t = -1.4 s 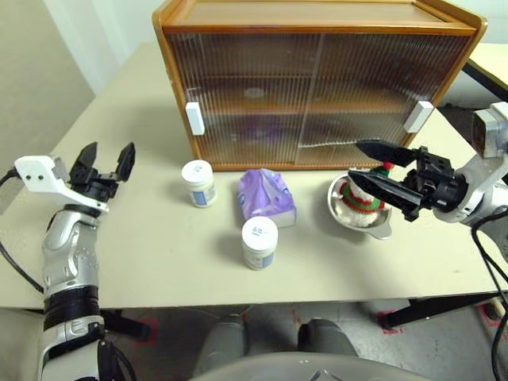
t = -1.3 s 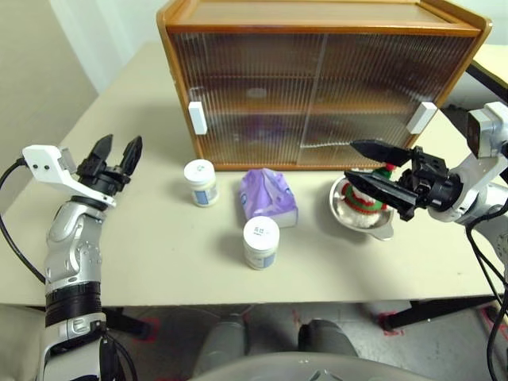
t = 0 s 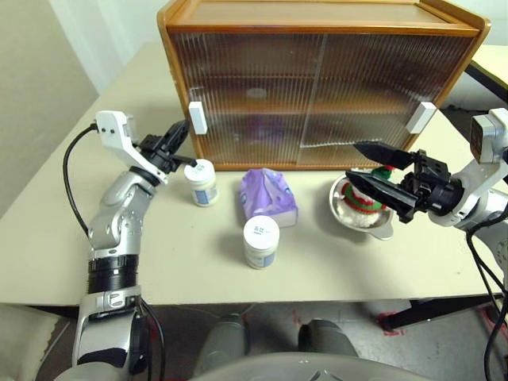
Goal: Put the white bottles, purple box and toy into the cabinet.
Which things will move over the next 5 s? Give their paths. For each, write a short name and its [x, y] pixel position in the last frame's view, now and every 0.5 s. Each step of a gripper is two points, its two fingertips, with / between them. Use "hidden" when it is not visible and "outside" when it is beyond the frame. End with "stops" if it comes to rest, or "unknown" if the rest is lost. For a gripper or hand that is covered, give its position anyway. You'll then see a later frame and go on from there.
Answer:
ribbed glass sliding door: [251, 100] [264, 100] [281, 99] [300, 99] [319, 97] [332, 96] [336, 95] [340, 96] [347, 97] stops
white bottle with blue label: [202, 183] [200, 184] [197, 185] [196, 185] [193, 187] [190, 188] [189, 189] [191, 188] [195, 184] stops
white bottle with blue label: [261, 242] [259, 242] [257, 242] [256, 242] [252, 241] [250, 240] [249, 240] [251, 240] stops
purple tissue pack: [268, 198] [266, 198] [264, 198] [262, 198] [258, 197] [255, 197] [255, 197] [256, 197] [261, 196] stops
left gripper: [185, 120]/[189, 121] [200, 113]/[204, 115] [217, 108]/[221, 110] [237, 108]/[241, 110] [256, 108]/[259, 110] [267, 110]/[270, 112] [264, 107]/[267, 110] [230, 112]/[242, 120] [182, 138]/[207, 157] [172, 159]/[196, 180] [178, 167]/[200, 186]
right gripper: [345, 173]/[353, 144] [346, 171]/[355, 143] [346, 170]/[355, 143] [349, 167]/[360, 140] [348, 167]/[360, 140] [348, 166]/[360, 140] [348, 165]/[359, 138] [346, 164]/[355, 138] [341, 164]/[348, 139] [337, 163]/[344, 138] [337, 162]/[345, 136]

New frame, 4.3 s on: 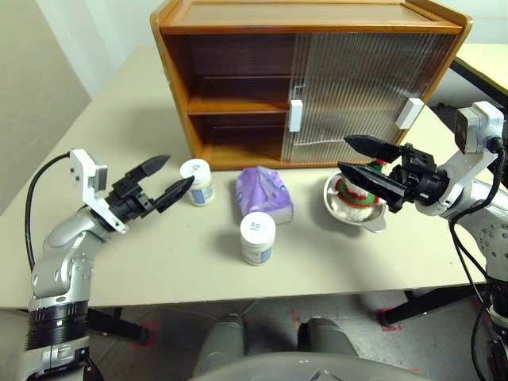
ribbed glass sliding door: [352, 98] [349, 97] [347, 95] [347, 96] [346, 95] [347, 96] [345, 95] [339, 95] [338, 94] [332, 93] [331, 93]
white bottle with blue label: [198, 183] [195, 184] [192, 185] [192, 184] [191, 184] [201, 166] [216, 146] [224, 140] stops
white bottle with blue label: [257, 238] [255, 239] [253, 240] [252, 240] [252, 240] [253, 240] [252, 240] [249, 240] [248, 240] stops
purple tissue pack: [264, 196] [261, 196] [259, 197] [259, 197] [259, 197] [259, 197] [258, 196] [255, 196] [254, 196] [250, 197] [249, 197]
left gripper: [170, 156]/[194, 177] [176, 164]/[198, 184] [181, 171]/[202, 190] [185, 174]/[206, 192] [186, 177]/[207, 189] [195, 162]/[217, 171] [211, 144]/[233, 150] [217, 138]/[239, 141] [216, 138]/[240, 141] [213, 136]/[237, 139] [208, 136]/[237, 139]

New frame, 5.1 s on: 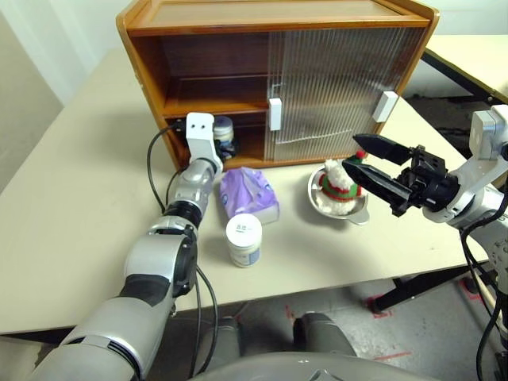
white bottle with blue label: [223, 137] [224, 138] [225, 138] [225, 138] [227, 137] [230, 137] [235, 136] [242, 136] stops
left gripper: [207, 137]/[237, 139] [209, 138]/[233, 141] [210, 140]/[225, 142] [212, 142]/[216, 142] [209, 136]/[213, 136] [212, 136]/[216, 136] [218, 137]/[222, 138] [225, 133]/[229, 134] [227, 132]/[231, 133] [223, 127]/[227, 128] [225, 127]/[233, 129]

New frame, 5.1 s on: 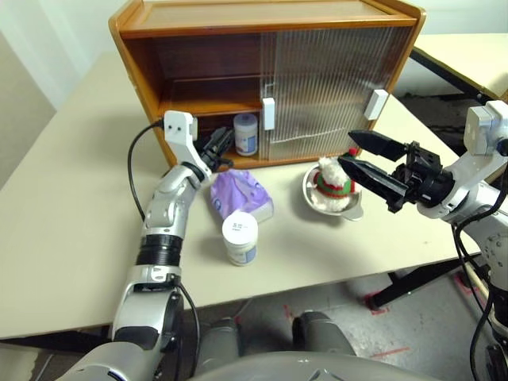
white bottle with blue label: [240, 239] [242, 239] [245, 238] [245, 238] [245, 238] [244, 239] [244, 239] [242, 219] [238, 185] [230, 155] [215, 146]
left gripper: [225, 127]/[234, 129] [194, 129]/[216, 146] [196, 171]/[207, 203] [223, 217]/[221, 261] [232, 227]/[229, 271] [240, 226]/[238, 268] [244, 227]/[243, 265] [240, 210]/[245, 241] [232, 181]/[245, 205] [221, 153]/[240, 168] [207, 147]/[227, 154]
right gripper: [337, 158]/[348, 133] [333, 159]/[342, 133] [331, 153]/[339, 127] [329, 154]/[336, 127] [332, 153]/[340, 127] [335, 155]/[344, 128] [337, 156]/[347, 129] [336, 156]/[346, 129] [333, 156]/[342, 129] stops

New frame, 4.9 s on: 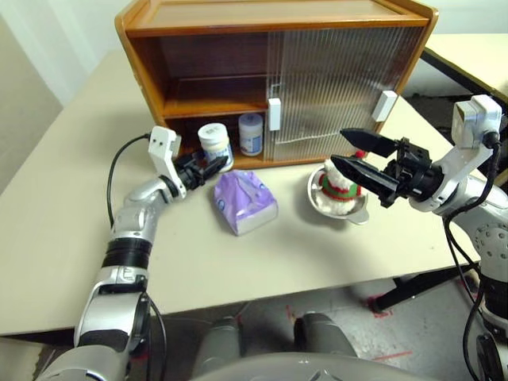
white bottle with blue label: [216, 148] [213, 138] stops
purple tissue pack: [245, 201] [245, 201] [245, 201] [245, 201] [245, 201] [245, 201] [245, 201] [246, 201] [247, 201] [247, 195] [248, 181]
left gripper: [209, 149]/[228, 156] [202, 141]/[226, 143] [202, 140]/[225, 141] [201, 139]/[228, 140] [201, 138]/[230, 139] [201, 139]/[233, 139] [203, 141]/[237, 141] [208, 155]/[231, 165] [218, 173]/[236, 191] [223, 173]/[237, 190] [225, 163]/[234, 173]

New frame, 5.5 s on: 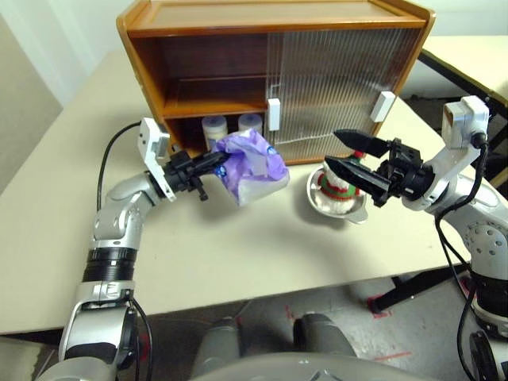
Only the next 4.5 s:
purple tissue pack: [250, 167] [230, 93] [210, 75] [214, 79] [210, 83] [214, 81] [215, 80] [216, 78] [211, 75] [209, 75]
left gripper: [226, 152]/[230, 156] [202, 89]/[206, 91] [182, 73]/[187, 75] [190, 80]/[194, 81] [179, 76]/[210, 75] [182, 64]/[212, 62] [207, 87]/[227, 87] [216, 94]/[223, 95] [207, 90]/[212, 91] [224, 91]/[231, 92]

